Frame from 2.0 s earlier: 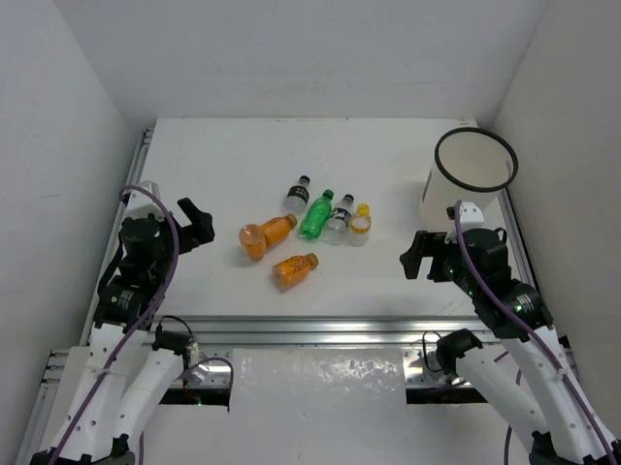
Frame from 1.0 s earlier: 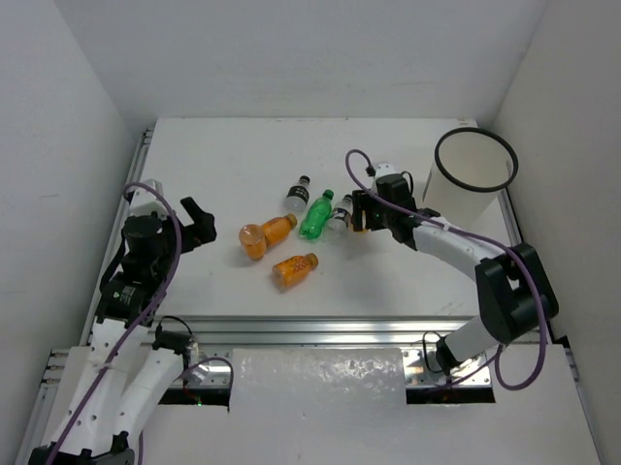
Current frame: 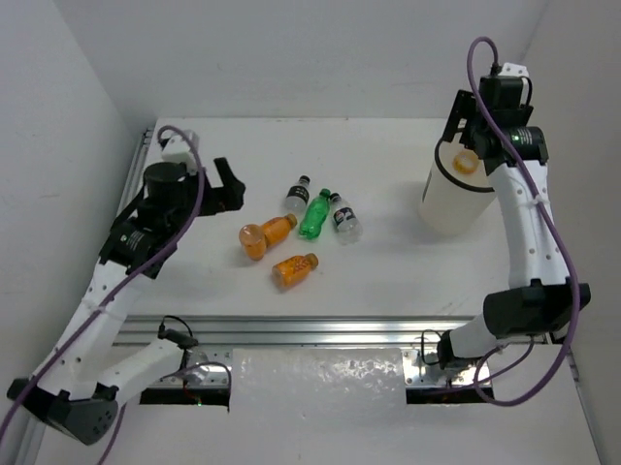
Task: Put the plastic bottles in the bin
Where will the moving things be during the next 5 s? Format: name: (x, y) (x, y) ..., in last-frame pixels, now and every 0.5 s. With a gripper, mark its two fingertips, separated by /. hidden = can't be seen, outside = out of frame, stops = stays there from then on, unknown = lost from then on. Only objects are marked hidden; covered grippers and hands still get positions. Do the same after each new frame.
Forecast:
orange juice bottle: (294, 270) (294, 270) (295, 270) (309, 260) (355, 217) (371, 213) (469, 162) hidden hidden (475, 188) (475, 188)
orange juice bottle: (252, 241) hidden hidden hidden (252, 241) (252, 241) (252, 241) (252, 241) (252, 241) (248, 238) (268, 235)
robot's left gripper: (210, 189)/(246, 186) (276, 246)/(308, 261) (276, 270)/(301, 287) (291, 271)/(308, 282) (354, 234)/(365, 249) (356, 216)/(377, 237) (223, 202)/(258, 188) (223, 216)/(257, 201) (232, 235)/(263, 223) (239, 239)/(258, 232) (258, 222)/(277, 220)
robot's right gripper: (456, 130)/(495, 140) (449, 155)/(490, 165) (422, 189)/(457, 194) (406, 194)/(437, 194) (373, 218)/(379, 203) (362, 203)/(368, 197) (484, 128)/(502, 137) (467, 136)/(504, 151) (410, 151)/(448, 158) (384, 166)/(421, 168) (306, 253)/(320, 224)

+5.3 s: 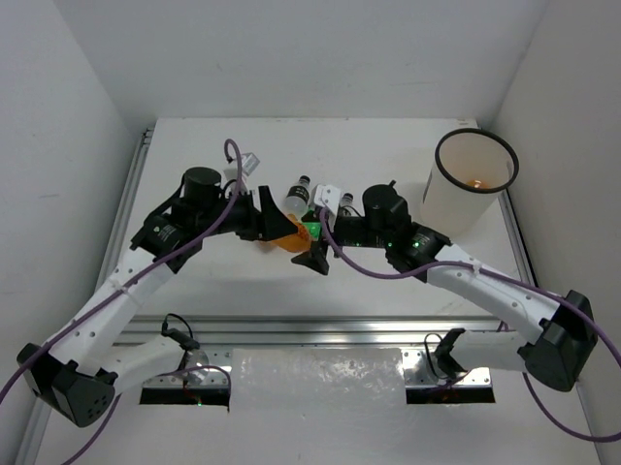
orange juice bottle: (290, 233) (305, 222) (417, 192) (474, 176) hidden hidden hidden hidden hidden hidden hidden
orange juice bottle: (276, 231) (276, 231) (276, 231) (276, 231) (272, 233) (282, 228) (334, 198) (347, 183) (456, 163) (470, 172) hidden
robot's left gripper: (281, 227)/(296, 228) (270, 209)/(296, 208) (237, 205)/(272, 199) (264, 199)/(294, 210) (261, 235)/(282, 246) (269, 228)/(287, 234) (344, 214)/(348, 227) (340, 202)/(353, 221) (256, 183)/(291, 177) (277, 178)/(308, 180) (287, 197)/(307, 198)
robot's right gripper: (292, 257)/(300, 221) (293, 231)/(303, 209) (478, 127)/(504, 133) (457, 144)/(496, 154) (432, 149)/(471, 155) (382, 163)/(408, 162) (338, 212)/(343, 189) (337, 193)/(344, 181) (490, 114)/(513, 125) (458, 142)/(496, 157) (418, 161)/(455, 170)

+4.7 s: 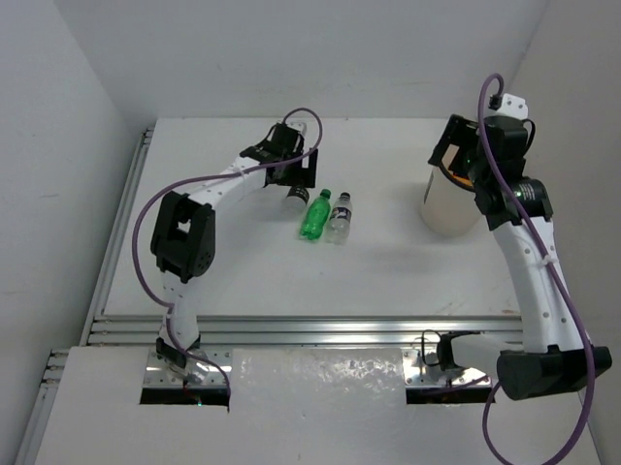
clear bottle with black label: (297, 197) (295, 194) (296, 191) (320, 195) (437, 158) (479, 177) (474, 178) hidden (474, 178) stops
green plastic bottle: (315, 215) (315, 215) (315, 215) (315, 215) (315, 215) (315, 215) (310, 216) (289, 216) (314, 195) (431, 159) (471, 157)
robot's left gripper: (286, 180)/(314, 182) (287, 199)/(300, 199) (279, 212)/(291, 211) (319, 212)/(324, 217) (275, 192)/(305, 188) (284, 215)/(315, 215) (299, 220)/(324, 222) (284, 232)/(301, 232) (317, 214)/(326, 221) (283, 205)/(312, 204) (311, 203)/(341, 206)
robot's right gripper: (438, 147)/(476, 160) (410, 161)/(446, 168) (346, 185)/(359, 179) (320, 193)/(322, 188) (424, 122)/(433, 125) (469, 140)/(504, 157) (426, 135)/(462, 146) (346, 187)/(365, 183) (312, 199)/(320, 191) (422, 129)/(439, 135) (474, 131)/(510, 148)

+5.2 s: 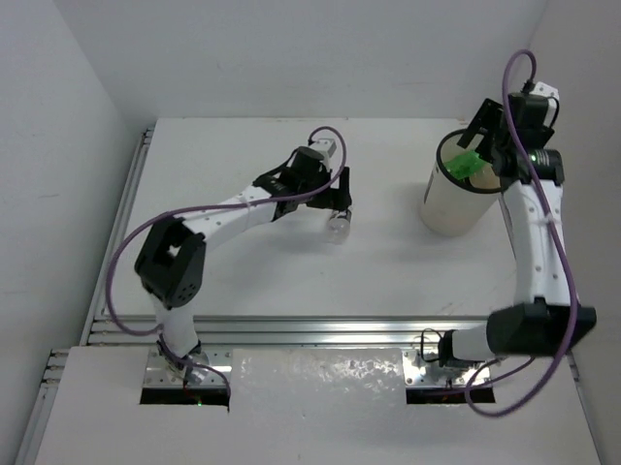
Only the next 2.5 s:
clear bottle with black label: (339, 218) hidden (361, 217) (383, 205) (453, 176) (483, 179)
robot's left gripper: (323, 197)/(352, 202) (338, 229)/(348, 232) (354, 230)/(362, 239) (335, 211)/(361, 221) (269, 230)/(304, 234) (235, 226)/(273, 229)
robot's right gripper: (470, 137)/(506, 155) (418, 171)/(451, 182) (348, 221)/(360, 215) (366, 193)/(376, 192) (482, 130)/(497, 139) (474, 135)/(508, 154)

